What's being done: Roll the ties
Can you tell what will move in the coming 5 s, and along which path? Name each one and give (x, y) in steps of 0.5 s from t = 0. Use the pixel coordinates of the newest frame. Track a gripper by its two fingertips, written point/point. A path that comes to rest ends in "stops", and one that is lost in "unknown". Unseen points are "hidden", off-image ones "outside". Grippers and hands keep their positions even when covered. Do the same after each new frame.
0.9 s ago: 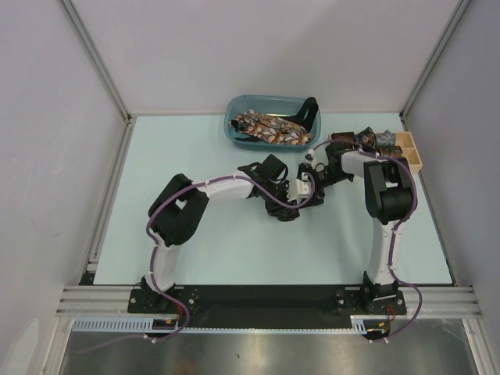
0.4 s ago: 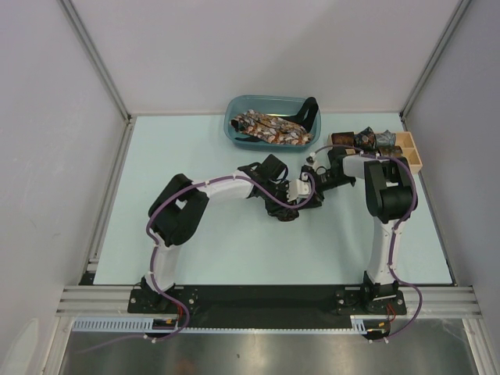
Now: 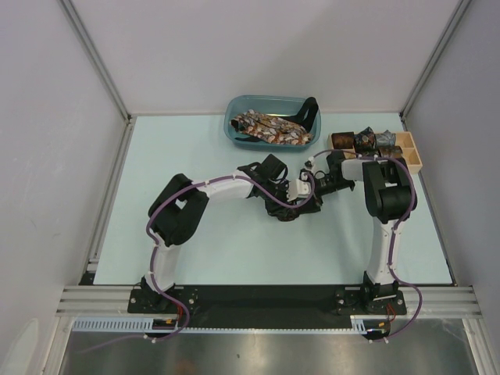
dark patterned rolled tie: (287, 211) (286, 210) (285, 207) (313, 172) (367, 127) (350, 135) (341, 141) (343, 151) (345, 157) stops
robot's left gripper: (284, 209)/(285, 217) (283, 209)/(284, 217) (278, 202)/(281, 223) (257, 173)/(265, 194) (252, 167)/(261, 189) (246, 174)/(257, 194) (243, 180)/(255, 199) (242, 180)/(254, 199) stops
robot's right gripper: (287, 203)/(295, 212) (287, 207)/(290, 210) (288, 208)/(288, 208) (305, 177)/(305, 177) (398, 123)/(398, 123) (359, 128)/(359, 128) (351, 136)/(351, 136) (349, 148)/(349, 148) (351, 154)/(351, 154) (350, 159)/(350, 159) (350, 166)/(350, 159)

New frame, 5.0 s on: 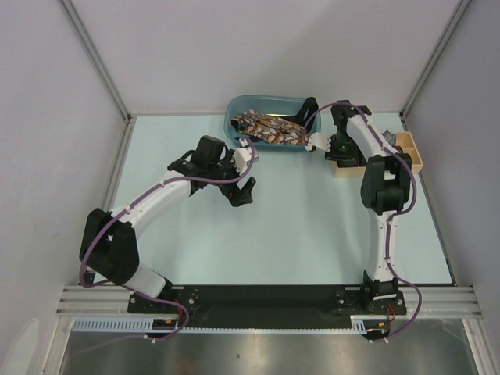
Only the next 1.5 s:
robot's left gripper: (239, 181)/(252, 200) (236, 179)/(249, 197) (202, 145)/(222, 155) (190, 179)/(211, 187)
robot's right gripper: (350, 166)/(350, 159) (355, 161)/(357, 141) (349, 140)/(369, 122) (327, 190)/(348, 184)

